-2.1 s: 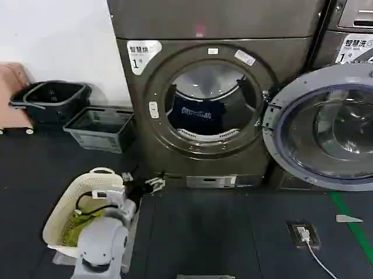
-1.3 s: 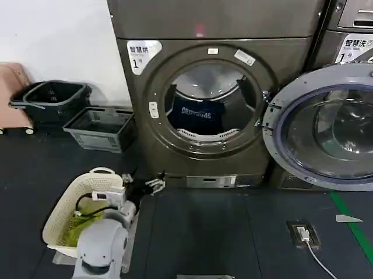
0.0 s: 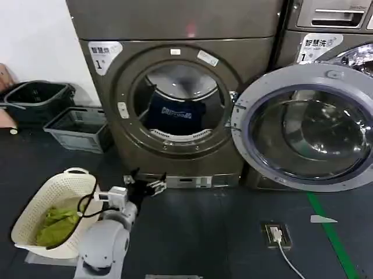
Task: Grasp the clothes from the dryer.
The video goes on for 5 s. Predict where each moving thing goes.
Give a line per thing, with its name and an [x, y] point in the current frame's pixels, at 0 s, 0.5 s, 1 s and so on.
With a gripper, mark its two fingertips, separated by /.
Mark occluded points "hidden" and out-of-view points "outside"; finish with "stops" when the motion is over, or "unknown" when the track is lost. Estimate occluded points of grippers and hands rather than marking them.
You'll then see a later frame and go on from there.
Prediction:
navy garment with white lettering: [175, 117] [171, 117] [163, 118] [162, 120] [160, 122] [159, 124] [157, 129] [155, 134] [152, 141] [153, 147] [150, 155]

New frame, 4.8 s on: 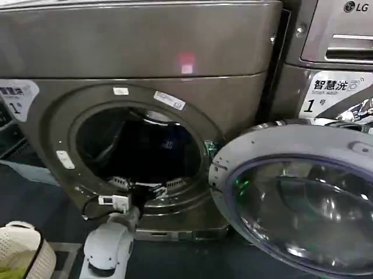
navy garment with white lettering: [152, 151] [148, 160] [144, 169] [144, 173] stops
robot's left gripper: [143, 178]/[164, 181] [144, 178]/[164, 181] [145, 177]/[165, 179] [146, 166]/[164, 167] [145, 151]/[163, 153] [146, 136]/[162, 139] [157, 128]/[168, 140] [162, 148]/[162, 164] [160, 161]/[157, 177] [162, 174]/[159, 189] [161, 186]/[161, 186]

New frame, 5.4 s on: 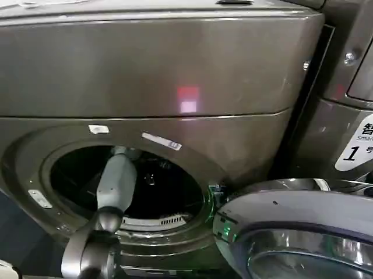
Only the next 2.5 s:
navy garment with white lettering: [146, 174] [147, 173] [150, 174] [153, 175] stops
robot's left gripper: [162, 185]/[162, 185] [164, 185]/[164, 185] [175, 169]/[175, 169] [177, 131]/[177, 131] [167, 123]/[167, 123] unknown

